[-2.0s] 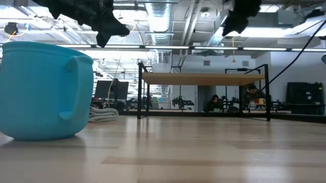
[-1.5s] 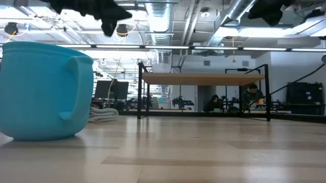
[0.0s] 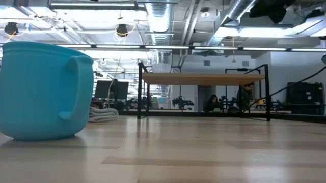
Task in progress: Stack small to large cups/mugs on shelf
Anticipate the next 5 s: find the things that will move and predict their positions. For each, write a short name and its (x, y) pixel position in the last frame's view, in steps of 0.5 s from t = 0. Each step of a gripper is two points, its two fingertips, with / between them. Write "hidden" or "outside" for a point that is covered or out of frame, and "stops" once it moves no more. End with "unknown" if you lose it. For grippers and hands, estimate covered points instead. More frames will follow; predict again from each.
turquoise plastic mug: (45, 90) (45, 90) (45, 90) (44, 89) (41, 86) (39, 83) (39, 81) (39, 81) (39, 81) (37, 81) (36, 83)
robot's left gripper: outside (100, 19)/(90, 2) (76, 44)/(66, 30) (69, 42)/(60, 29) (58, 78)/(47, 68) (64, 70)/(54, 58) (78, 34)/(67, 16) (78, 33)/(64, 13) (61, 24)/outside (53, 39)/(33, 15) (56, 44)/(38, 22)
robot's right gripper: (251, 12)/(250, 17) (252, 13)/(250, 18) (249, 15)/(248, 20) (246, 21)/(245, 26) (246, 21)/(245, 26) (246, 21)/(245, 26) (246, 21)/(245, 26) (246, 22)/(246, 27) stops

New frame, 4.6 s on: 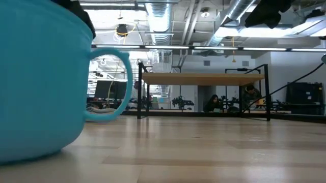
turquoise plastic mug: (37, 81) (36, 83) (36, 83) (36, 82) (37, 82) (37, 79) (47, 64) (90, 53) (163, 3) (169, 6) (175, 18)
robot's left gripper: (48, 48)/(28, 27) (65, 42)/(50, 23) (74, 46)/(59, 32) (69, 52)/(52, 38) (71, 62)/(54, 49) (74, 70)/(58, 57) (66, 75)/(65, 74) (102, 71)/(102, 71) (161, 7)/(161, 7) (169, 5)/(169, 5) (173, 18)/(173, 18)
robot's right gripper: (246, 23)/(245, 27) (246, 24)/(245, 28) (246, 24)/(245, 28) (246, 24)/(245, 28) (246, 24)/(245, 28) (246, 25)/(245, 29) (247, 26)/(246, 30) (247, 26)/(246, 30) (247, 26)/(246, 30) (246, 27)/(246, 31) (237, 32)/(237, 35)

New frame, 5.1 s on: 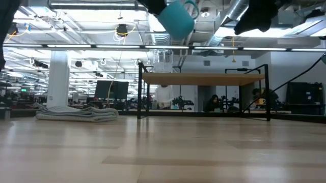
turquoise plastic mug: (177, 20) (188, 37) (189, 40) (187, 51) (193, 84) (196, 91) (193, 96) (191, 101) (183, 100) stops
robot's left gripper: (176, 19)/(176, 19) (190, 36)/(190, 36) (190, 36)/(190, 36) (194, 48)/(194, 48) (198, 82)/(198, 82) (203, 85)/(203, 85) (198, 93)/(198, 93) (200, 93)/(198, 92) (197, 90)/(195, 89) (197, 86)/(190, 84) (194, 90)/(189, 89)
robot's right gripper: (235, 30)/(235, 34) (234, 30)/(234, 33) (234, 30)/(234, 34) (234, 30)/(235, 34) (238, 35)/(238, 38) (241, 37)/(241, 41) (241, 37)/(241, 41) (241, 37)/(241, 41) (241, 37)/(241, 41) (245, 41)/(245, 44) (247, 37)/(247, 40)

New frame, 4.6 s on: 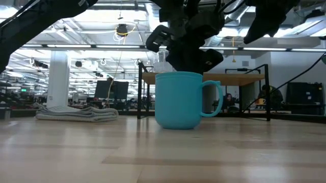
robot's left gripper: (197, 85)/(191, 83) (195, 89)/(189, 88) (204, 63)/(200, 62) (199, 37)/(196, 35) outside outside outside (108, 6)/(105, 1) (104, 15)/(101, 10) stops
robot's right gripper: (245, 41)/(245, 44) (248, 31)/(248, 35) (254, 29)/(254, 32) (258, 32)/(258, 35) (257, 20)/(255, 25) (262, 11)/(258, 16) outside/(250, 6) (236, 4)/(232, 15) (228, 5)/(223, 19) (221, 20)/(212, 28) (200, 34)/(197, 45)

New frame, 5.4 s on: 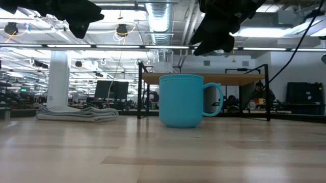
turquoise plastic mug: (183, 101) (183, 101) (183, 101) (183, 101) (185, 100) (189, 99) (191, 96) (187, 88) (181, 39) (191, 17) (189, 22)
robot's left gripper: (104, 17)/(101, 12) (103, 21)/(100, 16) (101, 25)/(98, 20) (98, 32)/(95, 27) (98, 32)/(95, 28) (97, 34)/(94, 30) (97, 35)/(94, 31) (97, 34)/(94, 31) (97, 34)/(94, 31) (98, 33)/(95, 29) (92, 29)/(88, 24)
robot's right gripper: (193, 42)/(196, 54) (188, 62)/(191, 70) (181, 66)/(185, 71) (194, 74)/(198, 79) (193, 85)/(198, 89) (192, 85)/(196, 88) (194, 87)/(195, 87) (191, 77)/(191, 77) (184, 35)/(184, 35) (195, 15)/(195, 15) (199, 18)/(199, 18)

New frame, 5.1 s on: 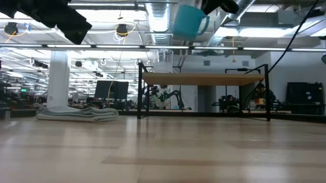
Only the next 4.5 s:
turquoise plastic mug: (188, 22) (195, 45) (200, 46) (197, 57) (197, 60) (197, 61) (195, 61) (191, 62) (193, 62) (196, 62)
robot's left gripper: (91, 27)/(86, 22) (81, 27)/(74, 22) (71, 22)/(62, 16) (68, 24)/(59, 18) (66, 27)/(57, 21) (66, 26)/(56, 21) (63, 30)/(54, 24) (61, 28)/(52, 22) stops
robot's right gripper: (200, 19)/(200, 20) (205, 41)/(205, 41) (212, 37)/(212, 37) (207, 50)/(207, 50) (207, 53)/(208, 53) (208, 53)/(208, 53) (208, 54)/(208, 54) (205, 57)/(205, 57) (204, 55)/(205, 55) (207, 55)/(207, 55)

